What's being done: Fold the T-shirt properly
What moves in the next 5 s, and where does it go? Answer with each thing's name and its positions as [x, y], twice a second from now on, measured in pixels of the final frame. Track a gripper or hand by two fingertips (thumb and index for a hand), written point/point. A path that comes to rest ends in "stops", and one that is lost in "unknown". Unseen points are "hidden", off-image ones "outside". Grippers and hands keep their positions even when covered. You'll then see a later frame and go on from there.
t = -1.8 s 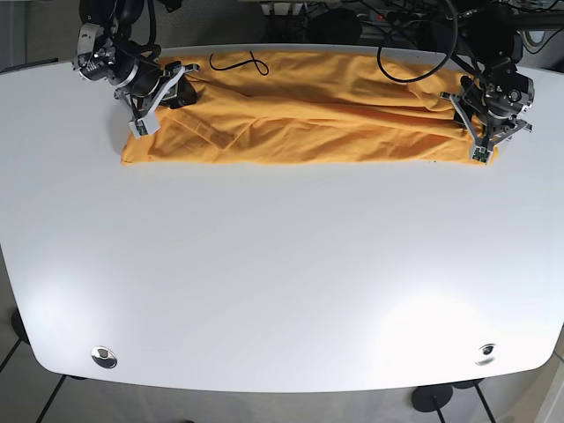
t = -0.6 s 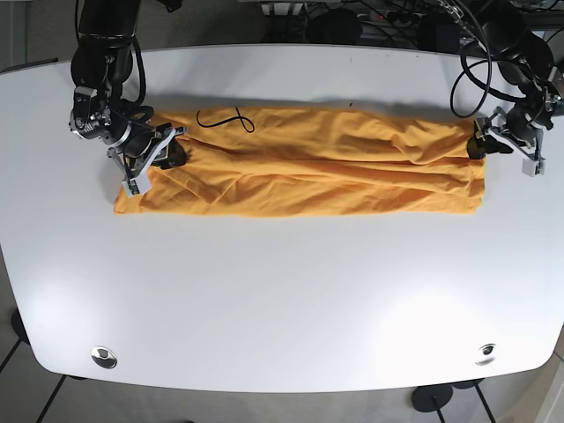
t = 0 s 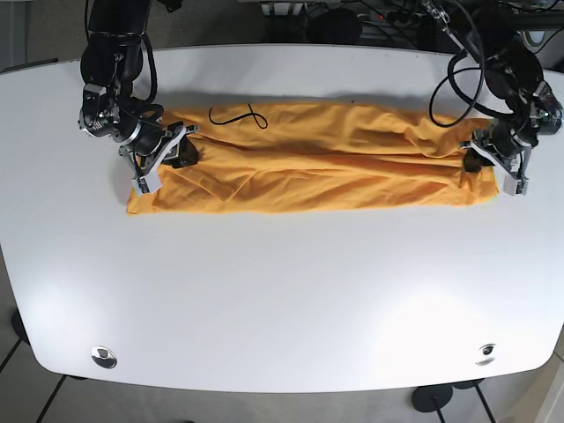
orange T-shirt with black lettering: [308, 158] [268, 159] [267, 159] [265, 159] [264, 160] [263, 160] [263, 160] [269, 166] [275, 173] [308, 178] [304, 180]
robot's left gripper: [475, 169]/[471, 169] [352, 184]/[347, 182] [294, 209]/[267, 192] [374, 183]/[365, 179] [363, 193]/[354, 189] [393, 162]/[390, 160] [393, 162]/[390, 160] [391, 156]/[388, 155] [364, 157]/[361, 155] stops
robot's right gripper: [191, 162]/[183, 163] [192, 162]/[184, 163] [193, 162]/[185, 163] [193, 162]/[184, 164] [170, 182]/[164, 181] [126, 166]/[103, 150] [176, 167]/[152, 156] [164, 170]/[161, 169] [234, 201]/[229, 202] [322, 206]/[317, 208] [343, 193]/[334, 195]

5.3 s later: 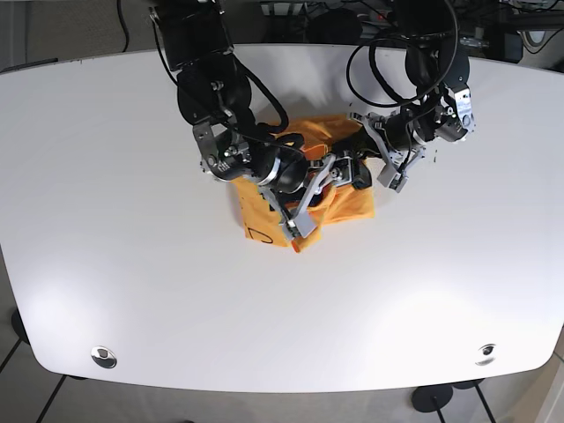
orange T-shirt with black lettering: [302, 181] [302, 181] [312, 175] [350, 152] [350, 152] [353, 162] [358, 176] stops
robot's left gripper: [358, 160]/[355, 159] [414, 166]/[411, 165] [400, 163]/[397, 162] [434, 176]/[431, 175] [406, 142]/[395, 134] [451, 156]/[450, 156] [498, 158]/[481, 153] [516, 146]/[506, 145] [507, 143]/[497, 141] [504, 137]/[495, 136] [504, 143]/[495, 141]
robot's right gripper: [362, 189]/[318, 202] [319, 147]/[275, 165] [354, 154]/[352, 156] [362, 178]/[330, 192] [357, 200]/[331, 205] [354, 234]/[352, 235] [390, 231]/[353, 240] [387, 206]/[352, 216] [394, 204]/[359, 213] [426, 211]/[392, 222] [389, 192]/[352, 201]

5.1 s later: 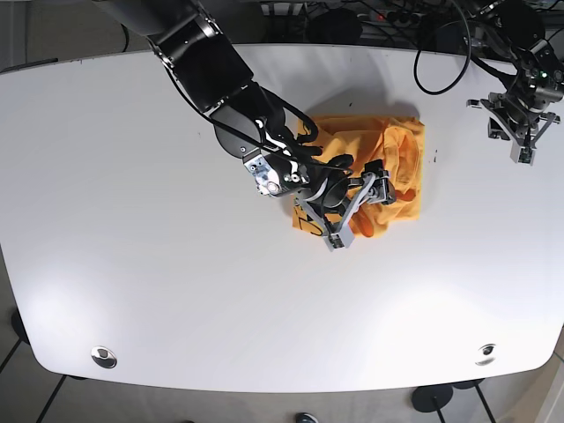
orange T-shirt with black lettering: [358, 176] [357, 177] [358, 178] [361, 179] [361, 179] [368, 179] [374, 174] [377, 170] [378, 172] [366, 186] [347, 205]
robot's left gripper: [504, 143]/[495, 141] [504, 142]/[495, 141] [495, 144]/[486, 142] [476, 160]/[467, 157] [544, 144]/[535, 144] [542, 141]/[533, 141] [535, 144]/[525, 143] [412, 164]/[402, 159] [449, 138]/[440, 134] [425, 195]/[417, 192] [398, 301]/[391, 296]
robot's right gripper: [387, 200]/[349, 208] [370, 208]/[367, 209] [415, 239]/[412, 240] [450, 225]/[408, 242] [407, 129]/[374, 144] [401, 134]/[399, 135] [461, 127]/[422, 157] [321, 233]/[312, 236] [324, 225]/[320, 227] [299, 204]/[295, 206] [302, 173]/[298, 175]

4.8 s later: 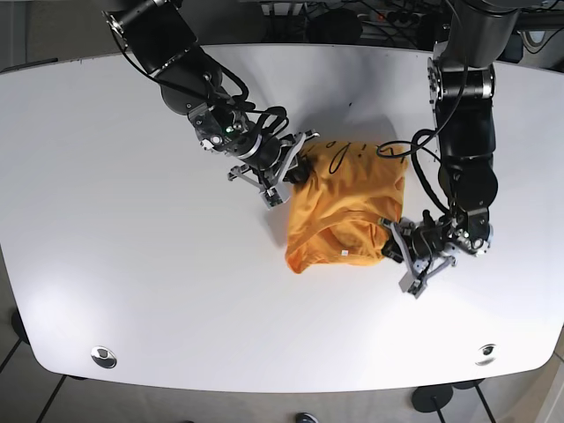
orange T-shirt with black lettering: [346, 204] [349, 206] [352, 203] [355, 200] [358, 197] [469, 165] [559, 140] stops
human hand: outside outside outside outside outside outside outside outside outside [531, 285]/[549, 269] [552, 215]/[558, 184]
robot's left gripper: [396, 259]/[389, 255] [401, 256]/[393, 249] [414, 181]/[406, 177] [427, 197]/[418, 192] [382, 239]/[340, 235] [495, 208]/[461, 200] outside [537, 240]/[501, 227] [449, 248]/[406, 235] [438, 193]/[397, 180] [420, 180]/[392, 166]
robot's right gripper: [301, 179]/[297, 180] [317, 193]/[313, 195] [318, 206]/[314, 207] [315, 225]/[311, 227] [233, 236]/[229, 236] [230, 237]/[226, 237] [232, 233]/[227, 233] [232, 226]/[227, 226] [232, 216]/[225, 216] [241, 266]/[199, 269] [219, 274]/[181, 274]

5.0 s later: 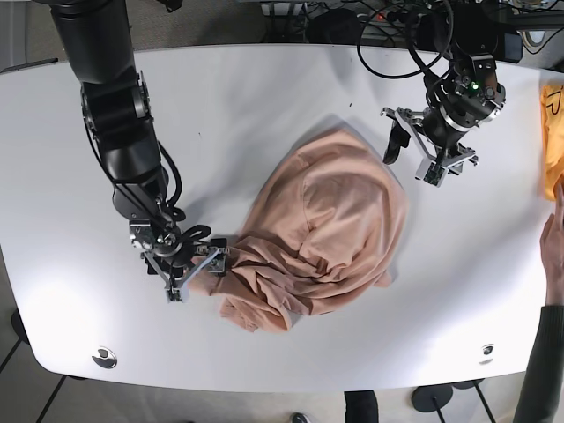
orange T-shirt with black lettering: [558, 143] [536, 306] [507, 360] hidden hidden hidden hidden hidden hidden hidden hidden
dusty pink T-shirt: [310, 237] [311, 236] [282, 282] [268, 296] [254, 311] [240, 325] [245, 292] [251, 259] [256, 229] [257, 216] [257, 216]
human hand: [552, 215]/[558, 184] [506, 360]/[515, 346] [517, 363]/[530, 357] outside outside outside outside outside outside outside outside
robot's left gripper: [420, 180]/[392, 166] [438, 182]/[409, 173] [423, 181]/[395, 169] [361, 198]/[331, 188] [303, 253]/[263, 245] [337, 302]/[334, 302] outside [424, 269]/[422, 269] [446, 233]/[441, 233] [485, 238]/[450, 225] [530, 180]/[496, 174]
robot's right gripper: [219, 274]/[181, 274] [217, 314]/[215, 315] outside outside outside outside outside [107, 210]/[105, 210] [131, 128]/[129, 127] [162, 161]/[127, 157] [316, 194]/[284, 219]

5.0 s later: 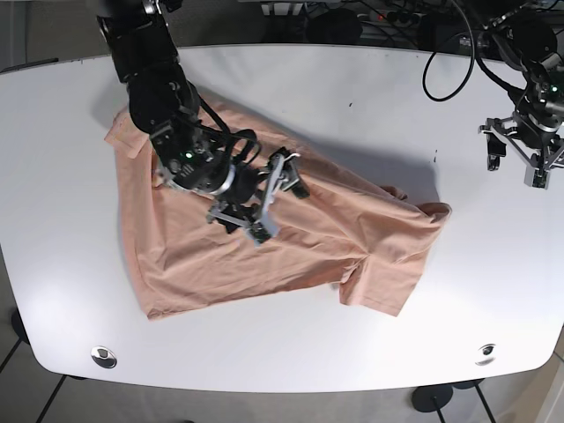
dusty pink T-shirt: [257, 216] [257, 216] [258, 214] [282, 219] [328, 272] [368, 349] [355, 339] [352, 339] [332, 338] [334, 352] [348, 370]
robot's left gripper: [530, 181]/[495, 175] [529, 162]/[496, 158] [528, 162]/[494, 157] [528, 162]/[495, 157] [493, 158]/[467, 152] [483, 203]/[443, 197] [382, 215]/[345, 190] [343, 225]/[307, 204] [315, 227]/[314, 226] [466, 299]/[464, 299] [529, 318]/[528, 317]
robot's right gripper: [306, 197]/[272, 220] [401, 185]/[380, 218] [367, 197]/[357, 211] [395, 266]/[392, 269] outside outside outside outside outside outside [176, 313]/[172, 312]

